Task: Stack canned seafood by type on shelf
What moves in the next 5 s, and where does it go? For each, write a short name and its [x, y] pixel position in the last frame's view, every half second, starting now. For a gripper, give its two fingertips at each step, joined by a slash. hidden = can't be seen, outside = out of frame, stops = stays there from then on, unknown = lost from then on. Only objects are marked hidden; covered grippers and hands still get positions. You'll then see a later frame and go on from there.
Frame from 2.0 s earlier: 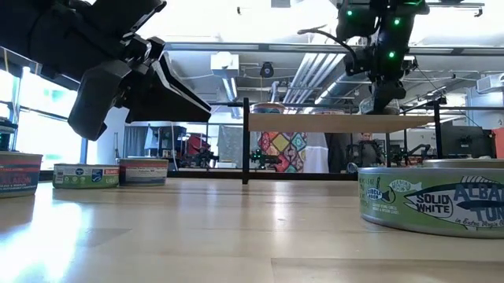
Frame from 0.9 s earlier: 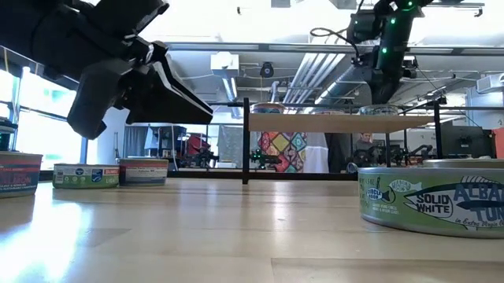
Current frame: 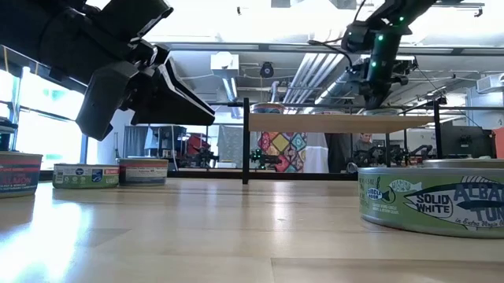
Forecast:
blue Wild Planet can: [472, 182] [472, 182] [472, 182] [472, 182] [472, 182] [468, 182] [465, 182] [462, 182] [459, 182] [407, 181] [330, 178]
robot's right gripper: [372, 118]/[372, 118] [371, 118]/[371, 118] [371, 106]/[372, 106] [344, 97]/[347, 97] [401, 127]/[399, 127] [492, 148]/[479, 151] [359, 145]/[361, 148] [423, 159]/[417, 162] [442, 142]/[437, 145] [462, 171]/[457, 173] [319, 133]/[321, 137]

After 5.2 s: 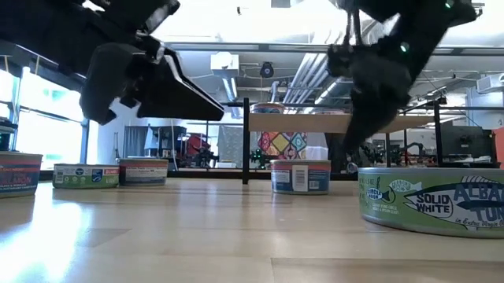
blue Wild Planet can: [301, 177] [296, 177] [286, 178] [283, 178] [283, 177] [283, 177] [286, 149] [301, 74] [296, 75] [283, 99] [278, 104]
robot's left gripper: [222, 114]/[222, 118] [251, 158]/[253, 160] [253, 164]/[255, 167] [233, 143]/[235, 145] [286, 143]/[287, 150] [285, 170]/[285, 173] [281, 138]/[281, 138] [299, 54]/[299, 54] [294, 65]/[294, 65] [281, 87]/[281, 87] [272, 94]/[272, 96]
robot's right gripper: [344, 151]/[346, 151] [325, 164]/[328, 161] [319, 172]/[321, 173] [328, 161]/[327, 161] [339, 159]/[339, 158] [334, 147]/[334, 148] [348, 133]/[346, 135] [351, 125]/[349, 127] stops

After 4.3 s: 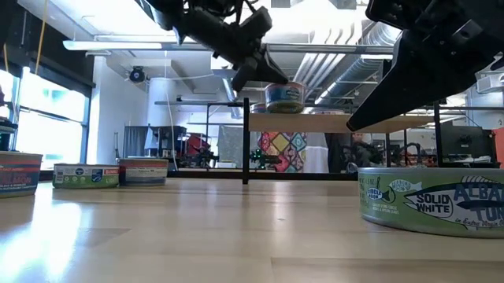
blue Wild Planet can: [285, 97] [280, 102] [275, 106] stops
green Bumble Bee tuna can: [86, 176] [86, 176] [86, 176] [86, 176] [86, 176] [86, 176] [86, 176] [86, 176] [95, 176] [101, 178] [143, 171]
blue can with red stripe: [143, 171] [143, 171] [143, 171] [143, 171] [143, 171] [143, 171] [143, 171] [143, 171] [151, 172] [158, 172] hidden
robot's left gripper: [286, 82]/[286, 82] [274, 94]/[274, 94] [273, 92]/[272, 97] [282, 83]/[281, 90] [293, 51]/[283, 53] [229, 121]/[221, 126] [101, 110]/[101, 113] [103, 154]/[106, 163] [107, 171]/[107, 176] [100, 171]/[100, 171] [126, 140]/[126, 140]
robot's right gripper: [352, 125]/[349, 127] [351, 125]/[349, 127] [351, 125]/[349, 127] [353, 126]/[351, 128] [416, 153]/[417, 150] [415, 180]/[416, 179] [402, 168]/[403, 168] [401, 167]/[401, 167] stops

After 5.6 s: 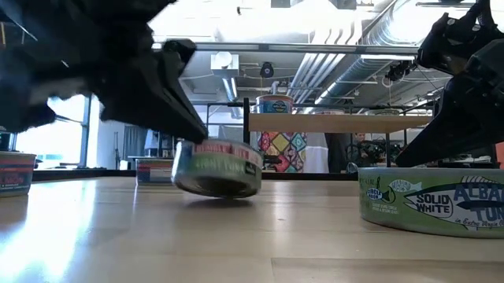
green Bumble Bee tuna can: [217, 168] [226, 181] [233, 186] [247, 185] [247, 182] [272, 161] [284, 189] [282, 189] [280, 189] [288, 188] [282, 188]
robot's left gripper: [205, 138]/[205, 138] [214, 164]/[213, 165] [227, 173]/[208, 193] [222, 198]/[219, 201] [223, 182]/[223, 182] [254, 141]/[254, 142] [280, 114]/[280, 114] [278, 123]/[267, 129] [263, 177]/[233, 198] [251, 193]/[251, 193] [254, 178]/[254, 178]

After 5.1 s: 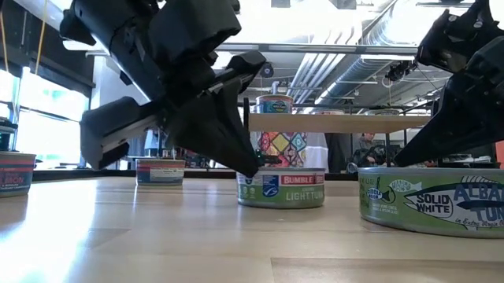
green Bumble Bee tuna can: [280, 188] [287, 175] [283, 176] [256, 187] [231, 185] [210, 182] [169, 179] [174, 180] [160, 181] [146, 183] [180, 186]
robot's left gripper: [253, 173]/[253, 173] [262, 152]/[262, 152] [256, 155]/[256, 155] [231, 170]/[231, 170] [208, 175]/[208, 175] [181, 183]/[181, 183] [158, 158]/[143, 165] [194, 182]/[184, 192] [167, 168]/[137, 177] [175, 170]/[153, 187] [202, 163]/[182, 182]
robot's right gripper: [397, 162]/[397, 163] [397, 162]/[397, 163] [397, 162]/[397, 163] [390, 158]/[390, 160] [288, 155]/[293, 159] [260, 190]/[267, 190] [251, 163]/[256, 164] [256, 145]/[261, 148] [277, 113]/[281, 117] stops

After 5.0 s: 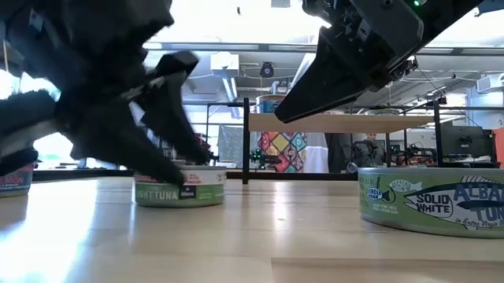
green Bumble Bee tuna can: [180, 186] [186, 187] [191, 186] [214, 186] [224, 184] [254, 161] [296, 121] [346, 65] [352, 69] [341, 97] [336, 105]
robot's left gripper: [202, 163]/[182, 182] [173, 154]/[147, 172] [175, 168]/[155, 185] [185, 197]/[178, 204] [207, 179]/[207, 179] [241, 144]/[241, 144] [280, 107]/[280, 107] [345, 46]/[345, 46] [360, 59]/[360, 59] [346, 89]/[346, 89] [342, 95]/[342, 95]
robot's right gripper: [279, 116]/[282, 119] [280, 118]/[284, 120] [280, 118]/[284, 120] [278, 115]/[281, 118] [297, 71]/[298, 77] [350, 77]/[349, 80] [372, 95]/[371, 95] [421, 88]/[418, 90] [433, 83]/[429, 87] stops

